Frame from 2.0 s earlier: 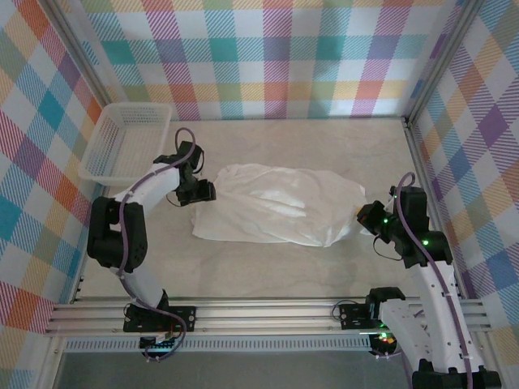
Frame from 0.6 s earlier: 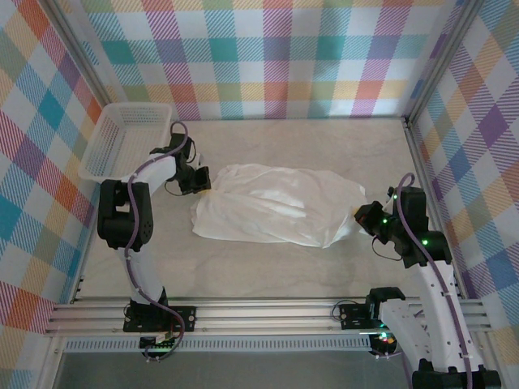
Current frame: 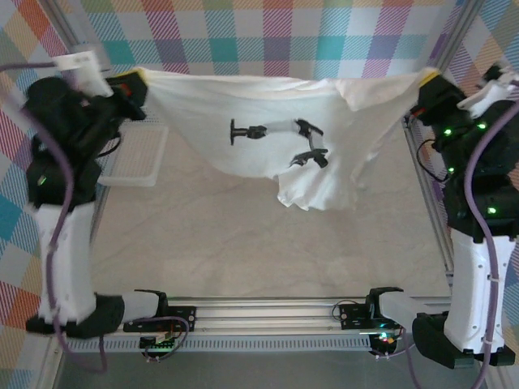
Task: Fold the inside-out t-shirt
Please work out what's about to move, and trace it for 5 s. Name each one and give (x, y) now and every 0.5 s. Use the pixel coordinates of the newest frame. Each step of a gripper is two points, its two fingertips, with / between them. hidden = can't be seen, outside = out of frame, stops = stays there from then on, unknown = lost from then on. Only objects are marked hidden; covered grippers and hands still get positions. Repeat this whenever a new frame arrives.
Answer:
white t-shirt: (285, 130) (277, 146) (284, 128) (289, 87) (282, 149) (275, 195) (278, 203) (279, 205) (277, 197) stops
robot's left gripper: (141, 72)/(141, 72) (91, 68)/(91, 68) (143, 32)/(144, 32) (126, 13)/(126, 13) (192, 202)/(192, 202) (186, 223)/(186, 223) (178, 202)/(192, 194) (212, 172)/(212, 172) (221, 144)/(221, 144) (212, 134)/(219, 129) (167, 179)/(183, 172)
robot's right gripper: (433, 76)/(433, 76) (497, 41)/(498, 41) outside outside (354, 193)/(354, 193) (374, 228)/(374, 229) (372, 184)/(384, 197) (347, 196)/(347, 196) (344, 209)/(344, 209) (355, 195)/(358, 200) (355, 233)/(364, 243)

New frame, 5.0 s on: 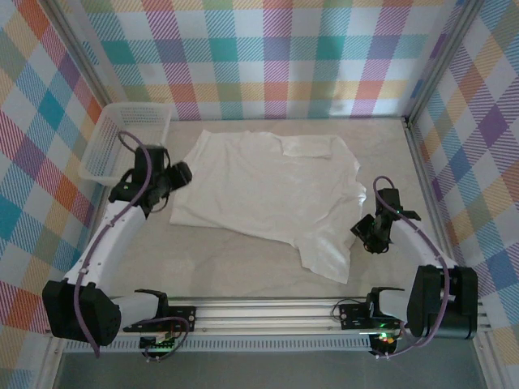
robot's left gripper: (167, 177)/(183, 171) (162, 204)/(178, 196) (174, 215)/(183, 209) (181, 210)/(183, 209) (171, 223)/(172, 223) (166, 250)/(178, 240) (170, 254)/(180, 246) (175, 249)/(176, 249) (169, 247)/(169, 247) (169, 219)/(170, 219) (172, 215)/(172, 215)
robot's right gripper: (356, 233)/(364, 243) (357, 231)/(357, 231) (362, 226)/(362, 226) (362, 226)/(362, 227) (361, 227)/(362, 227) (361, 226)/(361, 226) (363, 226)/(363, 226) (363, 227)/(363, 227) (369, 237)/(369, 237) (371, 212)/(371, 212) (368, 206)/(368, 206)

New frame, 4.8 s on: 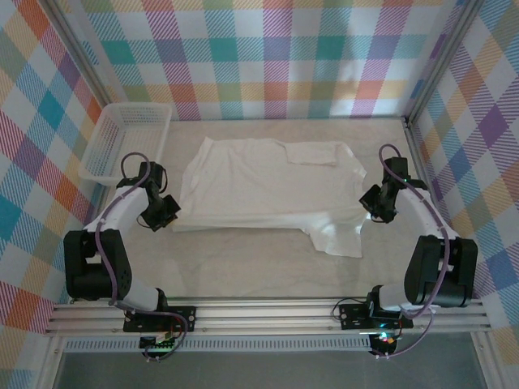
white t-shirt: (277, 189) (277, 187) (277, 186) (277, 186) (275, 184) (273, 182) (274, 185) (277, 201) (280, 218) stops
robot's left gripper: (171, 221)/(171, 221) (175, 209)/(175, 209) (168, 206)/(181, 198) (184, 195)/(199, 188) (191, 198)/(206, 192) (194, 201)/(209, 196) (202, 196)/(202, 196) (197, 235)/(197, 235) (188, 192)/(204, 187) (202, 171)/(218, 169) (206, 169)/(210, 168)
robot's right gripper: (370, 209)/(370, 209) (368, 199)/(368, 199) (367, 195)/(376, 203) (350, 235)/(361, 244) (332, 221)/(332, 221) (336, 156)/(345, 165) (359, 205)/(359, 205) (372, 240)/(372, 240) (354, 189)/(364, 199) (342, 187)/(342, 187) (346, 136)/(349, 146)

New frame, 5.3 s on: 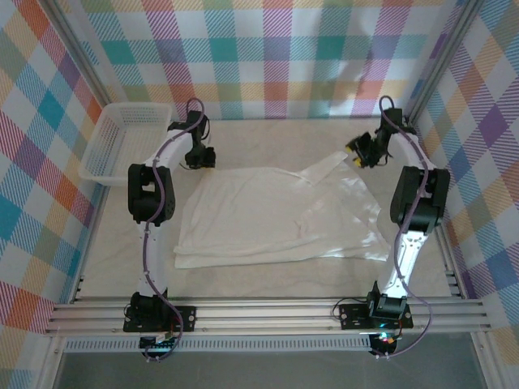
robot's left gripper: (205, 168)/(211, 167) (208, 168)/(219, 170) (201, 165)/(204, 166) (191, 161)/(200, 159) (213, 160)/(221, 160) (208, 158)/(208, 158) (210, 158)/(222, 155) (216, 161)/(218, 161) (216, 162)/(221, 162) (216, 165)/(218, 164) (209, 161)/(209, 161)
robot's right gripper: (347, 150)/(353, 159) (348, 189)/(351, 192) (362, 194)/(363, 195) (368, 195)/(369, 196) stops

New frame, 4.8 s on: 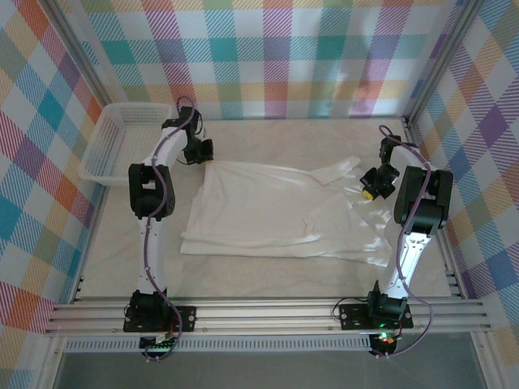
white t-shirt: (288, 211) (287, 211) (286, 211) (286, 210) (285, 210) (285, 210) (285, 210) (285, 209) (285, 212) (285, 217) (285, 222)
robot's left gripper: (208, 160)/(208, 160) (212, 159)/(212, 159) (216, 160)/(216, 160) (216, 160)/(217, 160) (221, 164)/(222, 164) (221, 163)/(221, 163) (214, 162)/(214, 162) (206, 164)/(206, 164) (199, 172)/(199, 172) (198, 175)/(198, 175) (193, 201)/(200, 198)
robot's right gripper: (369, 197)/(369, 197) (367, 184)/(373, 190) (357, 154)/(366, 162) (347, 150)/(347, 151) (352, 139)/(360, 146) (352, 161)/(362, 164) (356, 166)/(357, 166) (357, 161)/(357, 161) (367, 171)/(367, 171) (367, 173)/(367, 173) (363, 200)/(368, 204)

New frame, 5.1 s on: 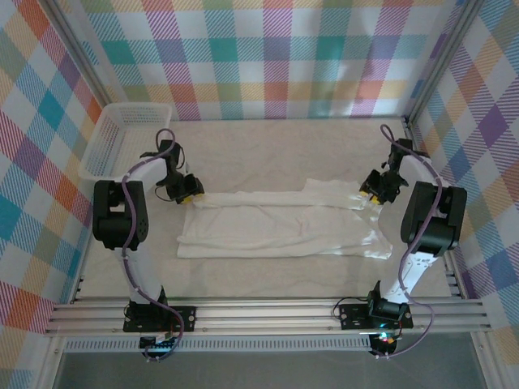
white t-shirt: (285, 223) (285, 223) (285, 223) (285, 223) (284, 224) (284, 224) (284, 224) (284, 224) (285, 220) (285, 215) (271, 207)
robot's left gripper: (191, 199)/(201, 195) (196, 185)/(212, 180) (206, 194)/(222, 189) (208, 194)/(223, 189) (208, 196)/(224, 190) (209, 198)/(224, 192) (209, 198)/(224, 193) (209, 204)/(224, 198) (233, 214)/(233, 214) (248, 186)/(248, 186) (267, 147)/(268, 147)
robot's right gripper: (364, 194)/(371, 199) (336, 169)/(352, 175) (335, 180)/(335, 180) (332, 175)/(349, 179) (339, 186)/(339, 186) (340, 226)/(355, 233) (315, 193)/(330, 198) (307, 231)/(317, 235) (341, 196)/(341, 197) (338, 200)/(338, 200) (298, 236)/(298, 236)

